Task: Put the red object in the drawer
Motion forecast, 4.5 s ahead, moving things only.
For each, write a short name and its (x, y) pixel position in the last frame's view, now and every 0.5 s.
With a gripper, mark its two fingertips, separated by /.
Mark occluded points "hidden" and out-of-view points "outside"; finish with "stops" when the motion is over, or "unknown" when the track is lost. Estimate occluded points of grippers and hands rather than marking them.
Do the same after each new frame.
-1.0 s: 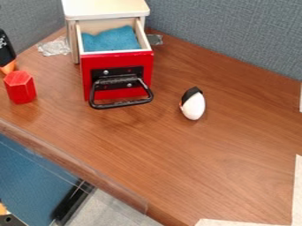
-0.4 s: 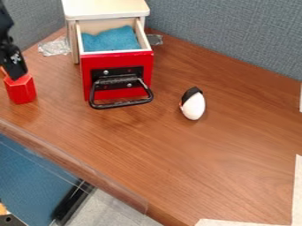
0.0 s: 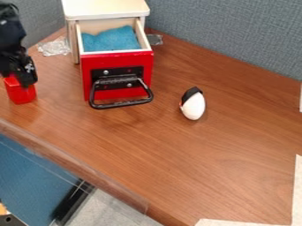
red hexagonal block: (20, 87) (17, 90) (15, 93) (13, 96) (19, 70) (40, 29) (78, 11) (104, 8) (111, 15) (113, 25)
black robot gripper: (30, 84)/(8, 75) (30, 88)/(7, 78) (29, 92)/(6, 81) (28, 95)/(6, 84) (34, 67)/(12, 59) (55, 24)/(33, 18) (91, 5)/(69, 0) (117, 3)/(95, 0) (124, 11)/(102, 7) (126, 21)/(104, 16)

